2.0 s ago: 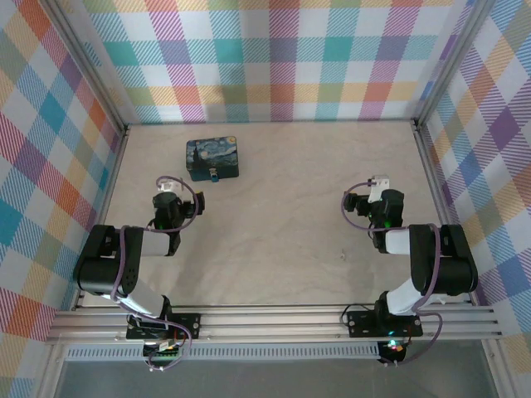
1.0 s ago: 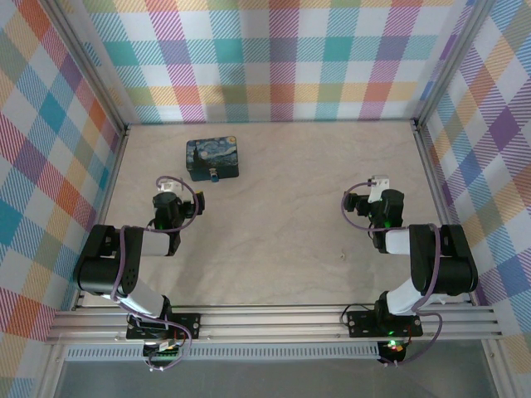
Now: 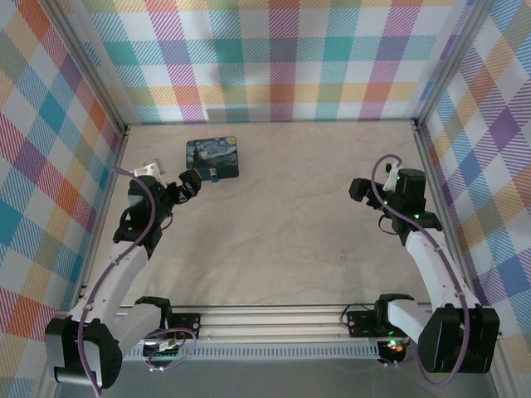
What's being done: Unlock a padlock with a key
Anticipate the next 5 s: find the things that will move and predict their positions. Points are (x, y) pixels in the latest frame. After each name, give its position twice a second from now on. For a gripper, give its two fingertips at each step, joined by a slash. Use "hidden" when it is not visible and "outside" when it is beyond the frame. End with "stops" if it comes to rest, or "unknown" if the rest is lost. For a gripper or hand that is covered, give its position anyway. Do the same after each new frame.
small metal key: (343, 255) (343, 255) (343, 255) (343, 255) (343, 255) (343, 255) hidden hidden hidden (299, 191) (296, 190)
robot's left gripper: (169, 181)/(194, 171) (225, 194)/(247, 190) (239, 198)/(261, 195) (238, 197)/(261, 194) (237, 199)/(260, 195) (237, 199)/(260, 195) (237, 200)/(260, 196) (238, 193)/(261, 190) (253, 178)/(269, 179) (271, 169)/(280, 175) (285, 175)/(292, 181)
robot's right gripper: (359, 183)/(386, 192) (339, 222)/(361, 234) (334, 249)/(352, 254) (338, 251)/(349, 253) (339, 254)/(348, 255) (341, 255)/(347, 255) (343, 254)/(345, 255) (340, 243)/(340, 243) (317, 209)/(317, 209) (303, 194)/(303, 194) (297, 191)/(297, 190)

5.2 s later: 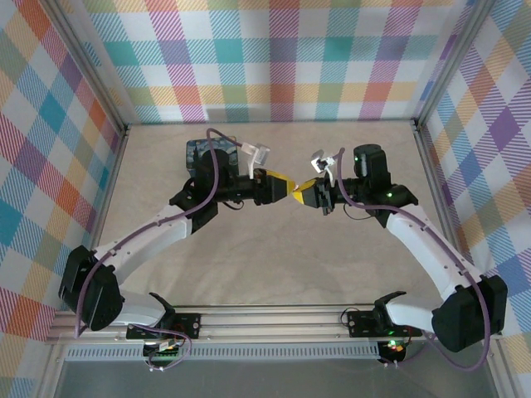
small metal key: (295, 190) hidden hidden (290, 182) (286, 172) (284, 168) (283, 167) (282, 166) (286, 170) (289, 175) (293, 179)
robot's left gripper: (289, 179)/(294, 184) (297, 182)/(300, 186) (299, 183)/(299, 183) (291, 168)/(291, 168) (283, 157)/(283, 157) (283, 155)/(283, 155) (283, 155)/(283, 155) (282, 155)/(282, 155) (280, 154)/(280, 154) (271, 155)/(281, 159) (242, 160)/(269, 162)
robot's right gripper: (296, 191)/(296, 191) (294, 191)/(294, 191) (294, 191)/(295, 191) (296, 194)/(299, 189) (298, 171)/(300, 166) (287, 169)/(288, 165) (285, 166)/(285, 163) (284, 165)/(284, 163) (284, 163)/(284, 163) (288, 169)/(288, 169) (297, 180)/(297, 180)

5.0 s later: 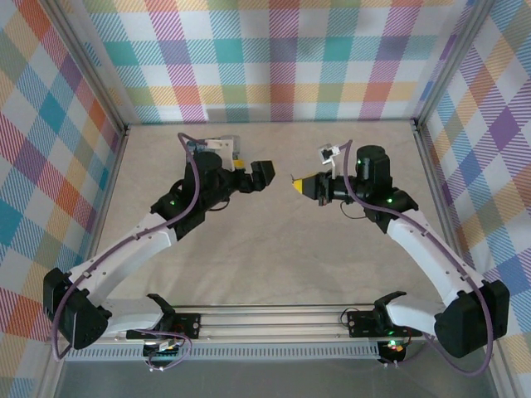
blue painted tin box: (212, 158) (212, 158) (212, 158) (212, 158) (212, 158) (216, 160) (225, 164) (232, 168) (238, 172) (243, 175) (244, 176)
small metal key: (293, 179) (299, 194) (301, 201) (302, 203) (303, 203) (307, 203) (319, 204) (328, 204) (331, 202) stops
robot's left gripper: (241, 160)/(269, 162) (223, 156)/(252, 155) (232, 147)/(258, 146) (237, 148)/(262, 150) (233, 149)/(258, 150) (235, 150)/(258, 152) (238, 157)/(260, 159) (244, 173)/(266, 177) (263, 185)/(285, 192) (261, 178)/(284, 186) (248, 177)/(270, 183)
robot's right gripper: (297, 180)/(297, 180) (304, 196)/(304, 196) (306, 203)/(306, 203) (307, 206)/(307, 206) (308, 207)/(308, 207) (310, 209)/(310, 209) (322, 211)/(322, 211) (337, 205)/(337, 205) stops

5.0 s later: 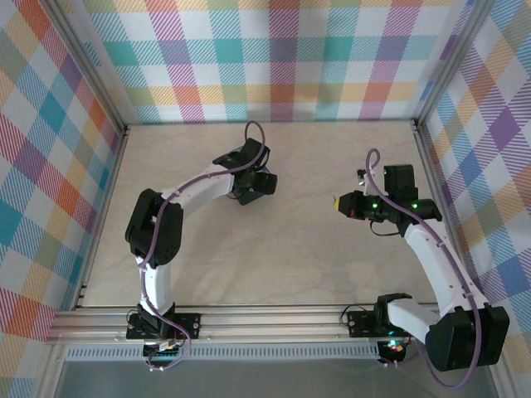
blue painted tin box: (244, 176) (246, 177) (258, 186) (272, 194) stops
small metal key: (334, 200) (334, 198) (334, 198) (334, 198) (334, 200) (322, 201) (304, 199) (285, 197) stops
robot's left gripper: (248, 177)/(271, 183) (250, 183)/(272, 190) (269, 194)/(291, 200) (283, 202)/(305, 208) (283, 202)/(306, 209) (242, 195)/(266, 198) (227, 205)/(247, 205) (242, 208)/(257, 210) (249, 208)/(261, 211) (253, 207)/(263, 210) (256, 209)/(264, 211)
robot's right gripper: (340, 203)/(340, 203) (340, 202)/(340, 202) (340, 201)/(340, 201) (339, 202)/(339, 202) (339, 204)/(339, 204) (329, 204)/(330, 204) (301, 208)/(301, 208) (288, 200)/(288, 200) stops

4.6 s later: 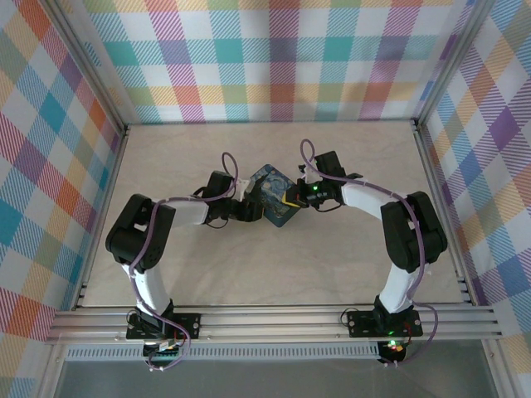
small metal key: (282, 196) (282, 196) (282, 196) (282, 196) (282, 196) (282, 196) (287, 195) (289, 215) (290, 231) (289, 226) (287, 220)
robot's left gripper: (254, 208)/(263, 210) (257, 209)/(265, 211) (261, 209)/(267, 211) (263, 210)/(269, 213) (264, 211)/(270, 214) (265, 212)/(270, 214) (268, 213)/(273, 215) (274, 216)/(279, 216) (279, 213)/(283, 212) stops
robot's right gripper: (285, 199)/(285, 199) (285, 199)/(285, 199) (285, 199)/(285, 199) (285, 199)/(285, 199) (285, 199)/(285, 199) (285, 199)/(285, 199) (290, 197)/(290, 197) (298, 216)/(298, 216) (294, 232)/(294, 232) (293, 227)/(294, 227) (292, 221)/(292, 221)

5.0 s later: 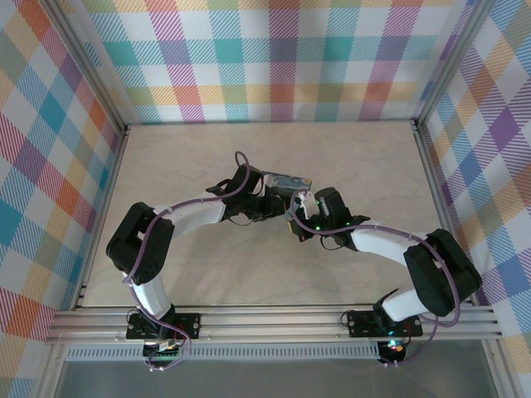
small metal key: (287, 220) (287, 218) (287, 216) (286, 215) (286, 214) (286, 212) (285, 212) (284, 211) (284, 210) (283, 208) hidden
robot's right gripper: (292, 221)/(292, 221) (292, 219)/(292, 219) (290, 216)/(291, 216) (290, 214)/(290, 214) (290, 212)/(290, 212) (292, 211)/(292, 211) (290, 210)/(290, 210) (288, 210)/(288, 210) (290, 208)/(290, 208) stops

